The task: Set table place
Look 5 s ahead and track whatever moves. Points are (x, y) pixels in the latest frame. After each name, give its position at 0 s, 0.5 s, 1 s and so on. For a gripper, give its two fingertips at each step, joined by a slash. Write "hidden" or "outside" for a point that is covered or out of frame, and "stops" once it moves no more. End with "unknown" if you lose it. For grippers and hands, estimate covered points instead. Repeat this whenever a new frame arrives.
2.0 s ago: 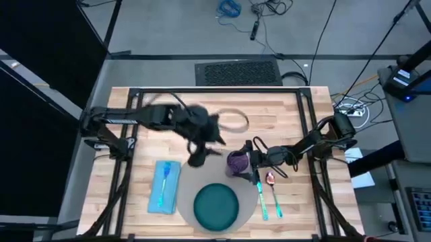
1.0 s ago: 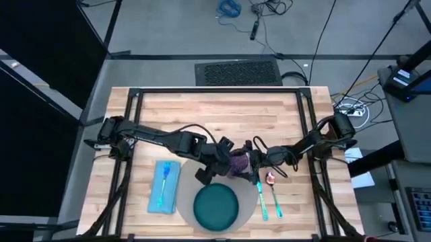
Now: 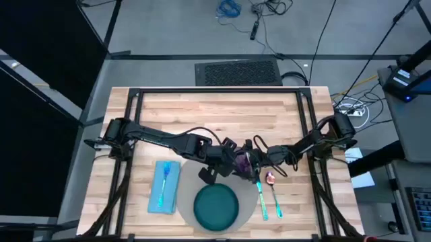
purple textured cup: (239, 162) (236, 156) (234, 154) (234, 155) (231, 159) (232, 158) (228, 157) (226, 158) (226, 161) stops
left gripper: (240, 157)/(233, 171) (238, 151)/(229, 164) (236, 150)/(227, 162) (235, 150)/(226, 162) (233, 153)/(223, 165) (235, 152)/(225, 164) (232, 153)/(221, 165) (231, 154)/(220, 165) (232, 155)/(221, 167) (235, 154)/(220, 169) (235, 152)/(218, 171)
right gripper: (230, 154)/(232, 173) (230, 150)/(232, 169) (236, 144)/(237, 164) (247, 132)/(243, 149) (257, 116)/(251, 134) (259, 110)/(253, 127) stops

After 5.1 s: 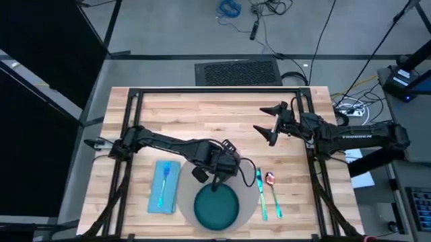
purple textured cup: (226, 163) (226, 163) (226, 163) (226, 163) (226, 163) (226, 163) (226, 163) (228, 161) (238, 156) (247, 146) (249, 141)
left gripper: (235, 152)/(218, 171) (230, 151)/(215, 170) (194, 130)/(189, 145) (165, 124)/(168, 130) (157, 122)/(161, 128) (153, 120)/(157, 126) (154, 123)/(158, 129) stops
right gripper: (259, 108)/(253, 126) (259, 110)/(253, 127) (259, 108)/(254, 124) (251, 123)/(254, 144) (241, 123)/(241, 139) (228, 130)/(227, 140) (229, 139)/(233, 149) (229, 143)/(234, 152) (236, 142)/(240, 149) (246, 135)/(250, 139) (249, 131)/(253, 135)

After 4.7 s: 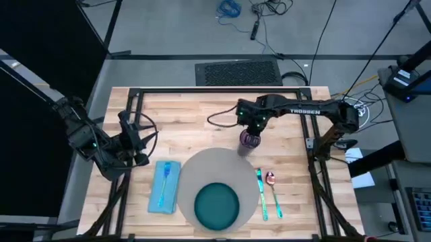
left gripper: (156, 126)/(159, 132) (156, 126)/(159, 132) (156, 126)/(159, 132) (156, 125)/(159, 131) (154, 124)/(157, 130) (152, 123)/(154, 128) (153, 121)/(155, 126) (164, 118)/(166, 123) (176, 114)/(178, 120) (180, 114)/(182, 120) (174, 118)/(175, 124)
right gripper: (249, 132)/(253, 136) (249, 131)/(253, 135) (249, 129)/(254, 134) (248, 132)/(255, 137) (251, 137)/(257, 144) (254, 141)/(259, 150) (256, 144)/(260, 154) (256, 140)/(259, 150) (255, 136)/(258, 146) (258, 135)/(262, 145) (268, 138)/(272, 148)

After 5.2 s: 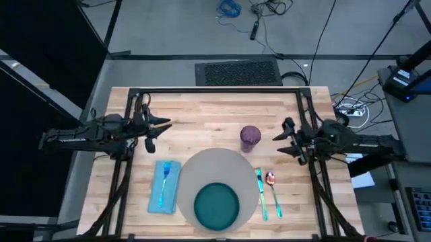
left gripper: (171, 120)/(172, 125) (173, 123)/(174, 128) (173, 125)/(174, 131) (173, 127)/(174, 133) (175, 136)/(176, 141) stops

